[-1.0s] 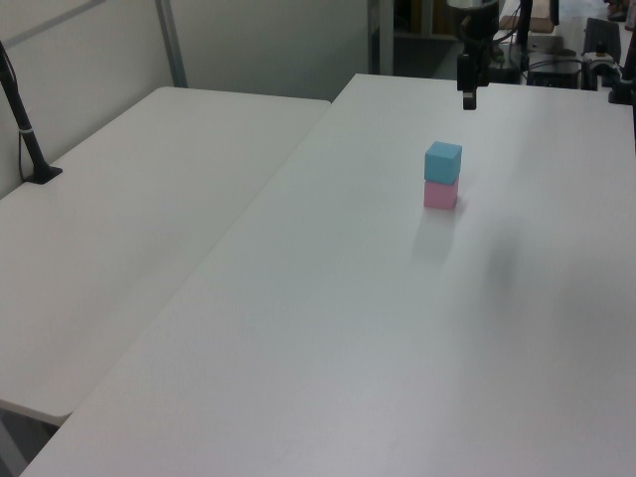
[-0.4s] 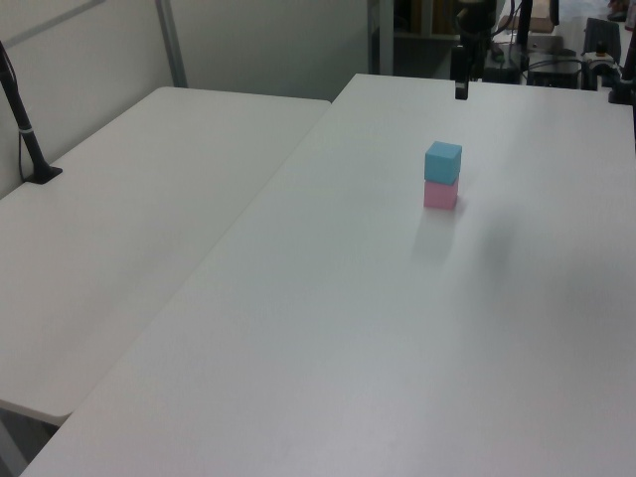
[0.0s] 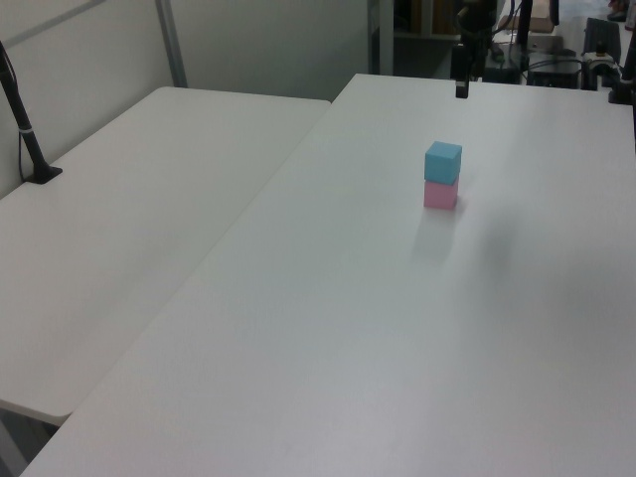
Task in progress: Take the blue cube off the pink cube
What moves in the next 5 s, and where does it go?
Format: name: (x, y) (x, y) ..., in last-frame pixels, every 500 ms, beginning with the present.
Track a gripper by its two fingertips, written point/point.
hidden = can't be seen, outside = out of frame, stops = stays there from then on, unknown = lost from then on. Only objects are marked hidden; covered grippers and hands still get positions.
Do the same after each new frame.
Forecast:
blue cube: (443, 163) (443, 163) (443, 163) (443, 163) (442, 164) (449, 127) (474, 108) (487, 117) (499, 134) stops
gripper: (478, 77)/(463, 97) (471, 78)/(455, 98) (462, 126)/(447, 147) (456, 145)/(442, 167) (449, 156)/(440, 170) (453, 122)/(444, 136) (482, 101)/(477, 114) (491, 111)/(488, 124) (504, 130)/(503, 143) (506, 125)/(504, 146) (495, 89)/(483, 109)

